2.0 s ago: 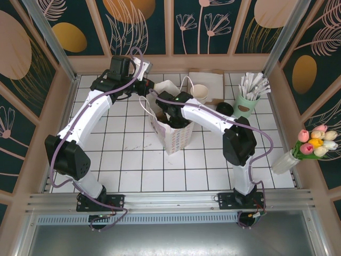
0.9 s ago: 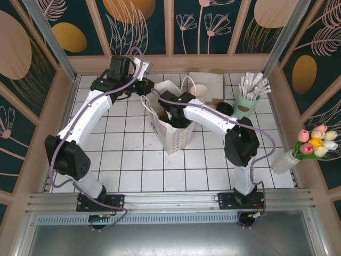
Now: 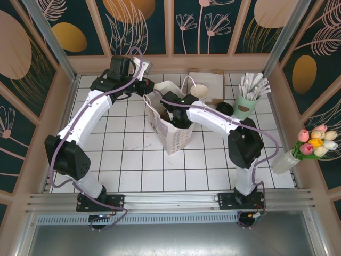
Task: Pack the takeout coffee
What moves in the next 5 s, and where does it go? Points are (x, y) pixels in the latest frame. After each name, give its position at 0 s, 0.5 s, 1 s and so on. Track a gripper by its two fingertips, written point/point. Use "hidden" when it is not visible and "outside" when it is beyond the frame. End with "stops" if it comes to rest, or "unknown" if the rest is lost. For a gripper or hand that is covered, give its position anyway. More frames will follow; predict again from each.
robot's right gripper: (168, 136)/(182, 131) (167, 135)/(181, 131) (167, 134)/(181, 130) (167, 134)/(181, 130) (167, 135)/(181, 130) (166, 135)/(180, 130) (166, 134)/(180, 129) (164, 132)/(179, 126) (163, 131)/(180, 125) (161, 127)/(179, 121) (160, 123)/(178, 117)

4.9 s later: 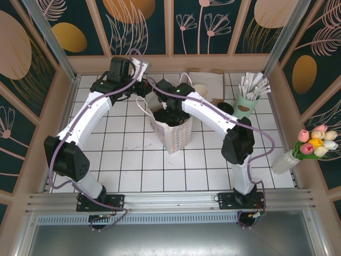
printed white paper bag: (169, 117) (169, 117) (169, 117) (169, 117) (169, 117) (169, 117) (165, 114) (162, 109) (163, 104) (164, 100) (165, 100)
coffee cup with black lid: (172, 125) (172, 125) (172, 125) (172, 125) (172, 125) (172, 125) (169, 124) (168, 119) (169, 112) (169, 106) hidden
robot's left gripper: (152, 86)/(152, 86) (152, 86)/(152, 86) (152, 86)/(152, 86) (152, 86)/(152, 86) (151, 86)/(152, 86) (151, 85)/(151, 85) (149, 86)/(149, 86) (141, 98)/(142, 98) (143, 96)/(143, 96) (143, 89)/(144, 89) (141, 88)/(143, 87)
robot's right gripper: (160, 125)/(178, 118) (160, 118)/(179, 111) (160, 114)/(180, 108) (161, 112)/(181, 105) (172, 106)/(193, 103) (186, 116)/(204, 120) (183, 114)/(190, 116) (187, 100)/(188, 100) (186, 85)/(187, 85) (186, 80)/(187, 80) (184, 79)/(192, 79)

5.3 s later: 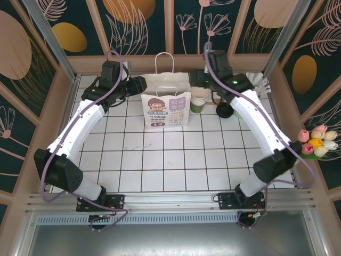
paper-wrapped straw: hidden (242, 94) (242, 94) (242, 94) (241, 94) (239, 92) (236, 87) (220, 68) (206, 59) (177, 74) (161, 88)
robot's left gripper: (134, 86)/(143, 83) (115, 81)/(134, 76) (116, 82)/(134, 76) (116, 83)/(134, 77) (117, 83)/(135, 77) (118, 83)/(136, 77) (118, 84)/(136, 78) (112, 85)/(130, 76) (107, 90)/(124, 78) (111, 91)/(127, 80) (117, 96)/(133, 85)
robot's right gripper: (194, 76)/(211, 76) (234, 76)/(248, 78) (232, 83)/(242, 84) (234, 84)/(240, 84) (238, 82)/(238, 82) (239, 84)/(241, 83) (242, 77)/(242, 76) (223, 57)/(223, 56) (209, 47)/(209, 47) (182, 56)/(182, 56) (160, 76)/(160, 76)

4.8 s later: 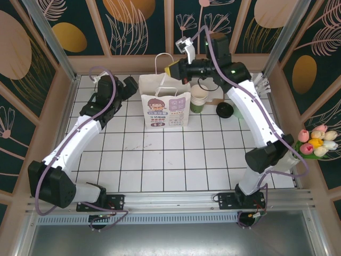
paper-wrapped straw: (161, 84) (160, 94) hidden hidden hidden hidden hidden hidden hidden hidden hidden
white napkin: (206, 86) (206, 86) (206, 86) (206, 86) (206, 86) (206, 86) (206, 86) (206, 86) (206, 86) (206, 85) (208, 73)
robot's left gripper: (115, 93)/(131, 82) (117, 96)/(133, 86) (117, 97)/(133, 87) (121, 93)/(137, 84) (128, 90)/(144, 83) stops
robot's right gripper: (166, 70)/(166, 70) (161, 86)/(161, 86) (167, 91)/(168, 91) (171, 84)/(180, 79) (206, 65)/(223, 68) (210, 76)/(222, 80) (206, 89)/(218, 92) (208, 92)/(214, 92) (209, 89)/(209, 89) (209, 88)/(209, 88) (214, 74)/(214, 74)

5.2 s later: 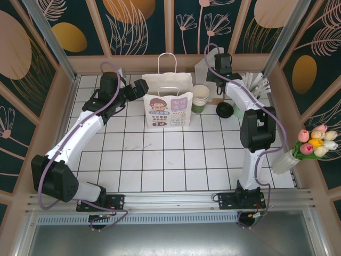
white napkin: (209, 68) (216, 59) (222, 55) (215, 48) (201, 49) (184, 57) (174, 63) (174, 63) (172, 63) (165, 64) (161, 71)
robot's left gripper: (128, 92)/(144, 85) (128, 92)/(144, 85) (127, 90)/(143, 84) (134, 81)/(150, 84) (128, 72)/(145, 72) (142, 74)/(155, 74) (145, 81)/(157, 80) (158, 77)/(161, 77) (156, 61)/(156, 61) (159, 66)/(159, 66) (158, 67)/(158, 68)
robot's right gripper: (215, 73)/(215, 73) (221, 60)/(221, 60) (225, 50)/(226, 50) (224, 40)/(224, 40) (205, 22)/(205, 22) (189, 40)/(189, 40) (186, 70)/(186, 70) (185, 70)/(185, 70) (193, 64)/(210, 53) (165, 80)/(172, 61) (161, 71)/(161, 71)

